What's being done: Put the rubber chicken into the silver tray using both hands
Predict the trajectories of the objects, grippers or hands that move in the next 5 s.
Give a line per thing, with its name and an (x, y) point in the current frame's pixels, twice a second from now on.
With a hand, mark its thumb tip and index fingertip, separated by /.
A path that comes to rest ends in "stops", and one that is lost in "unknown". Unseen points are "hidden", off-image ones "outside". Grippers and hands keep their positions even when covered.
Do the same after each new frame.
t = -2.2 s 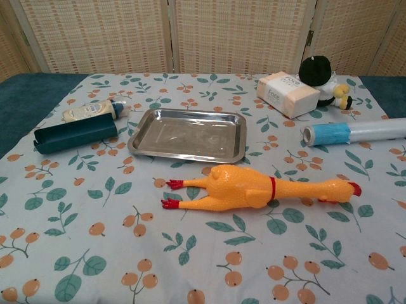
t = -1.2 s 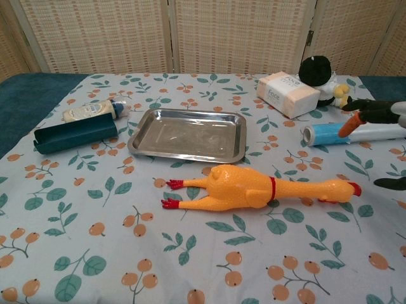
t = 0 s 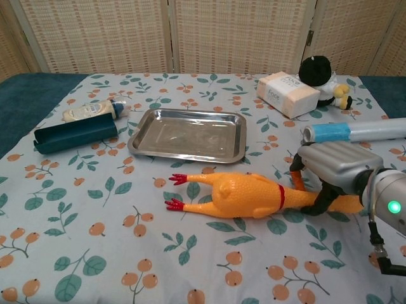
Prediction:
orange rubber chicken: (262, 197) (244, 170) (216, 142) (176, 130) (150, 129) (142, 134) (141, 135) (141, 126) stops
left robot hand: outside outside (0, 158)/(41, 84) (40, 156)/(79, 85) (84, 157)/(119, 95) (102, 162)/(133, 109) (107, 162)/(131, 116) (109, 147)/(125, 105) (110, 142)/(124, 102) (110, 143)/(126, 101) (107, 149)/(136, 99)
right robot hand: (301, 210)/(301, 191) (284, 173)/(286, 157) (256, 147)/(260, 127) (216, 136)/(221, 115) (190, 134)/(194, 113) (179, 132)/(183, 112) (177, 130)/(181, 110) (179, 125)/(185, 106) (181, 124)/(187, 104) stops

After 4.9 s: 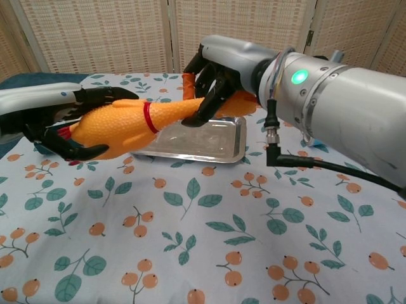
orange rubber chicken: (142, 123) (144, 127) (142, 123) (143, 123) (148, 125) (162, 118) (192, 103) (201, 100) (191, 113) (197, 117) (209, 121)
silver tray: (190, 135) (190, 135) (190, 135) (190, 135) (190, 135) (190, 135) (190, 135) (188, 135) (180, 133) (177, 132) (177, 132)
left robot hand: (108, 148)/(138, 98) (103, 157)/(129, 106) (105, 141)/(120, 102) (106, 139)/(118, 101) (112, 153)/(142, 96) (95, 140)/(126, 82) (61, 97)/(79, 43) (41, 98)/(63, 43) (41, 108)/(67, 58) (43, 108)/(69, 59) (43, 105)/(69, 56)
right robot hand: (182, 122)/(188, 102) (181, 122)/(188, 101) (181, 122)/(188, 102) (183, 123)/(189, 102) (187, 122)/(193, 101) (200, 118)/(208, 97) (227, 107)/(236, 89) (230, 109)/(240, 95) (216, 125)/(225, 112) (220, 129)/(224, 108) (227, 125)/(230, 87)

